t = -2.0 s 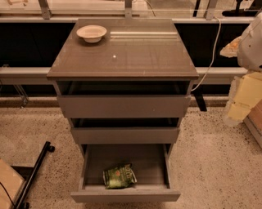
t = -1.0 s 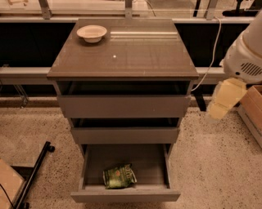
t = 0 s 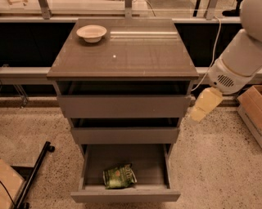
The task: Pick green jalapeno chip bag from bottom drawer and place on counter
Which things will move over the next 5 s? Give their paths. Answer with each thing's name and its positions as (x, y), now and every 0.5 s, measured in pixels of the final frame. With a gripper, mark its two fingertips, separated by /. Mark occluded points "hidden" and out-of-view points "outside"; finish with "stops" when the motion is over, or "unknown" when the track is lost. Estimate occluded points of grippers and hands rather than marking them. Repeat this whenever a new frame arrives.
robot gripper with yellow fingers: (192, 122)/(218, 81) (175, 124)/(211, 94) (167, 127)/(207, 104) (160, 131)/(201, 114) (149, 138)/(189, 124) (139, 144)/(177, 135) (135, 146)/(173, 138) (129, 158)/(167, 153) (123, 172)/(160, 169) (124, 177)/(160, 177) (124, 175)/(158, 179)

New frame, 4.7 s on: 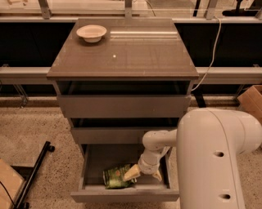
green jalapeno chip bag: (119, 177) (119, 177) (119, 177) (119, 177) (119, 177) (119, 177) (118, 177) (116, 177) (115, 176) (120, 172) (132, 170)
robot gripper with yellow fingers: (125, 179)/(160, 180) (123, 174)/(157, 178) (122, 169)/(153, 177) (120, 167)/(148, 176) (118, 166)/(145, 176) (117, 170)/(140, 180) (119, 175)/(132, 181) (123, 179)/(126, 181) (124, 180)/(125, 181) (127, 174)/(129, 176) (137, 170)/(139, 172)

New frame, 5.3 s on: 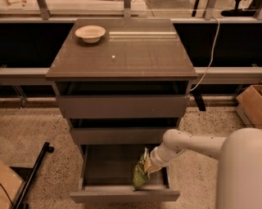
green jalapeno chip bag: (141, 170) (158, 163) (169, 136) (170, 125) (171, 115) (171, 99) (169, 76) (162, 52) (154, 41) (149, 35) (149, 41)
robot gripper with yellow fingers: (145, 169)/(147, 172) (161, 161)/(163, 164) (172, 131)/(174, 134) (174, 121)/(176, 123) (176, 110)/(178, 112) (176, 92)/(178, 94) (173, 62)/(176, 63) (166, 37)/(169, 38) (160, 26)/(163, 27) (154, 21)/(161, 21) (148, 26)/(164, 25)

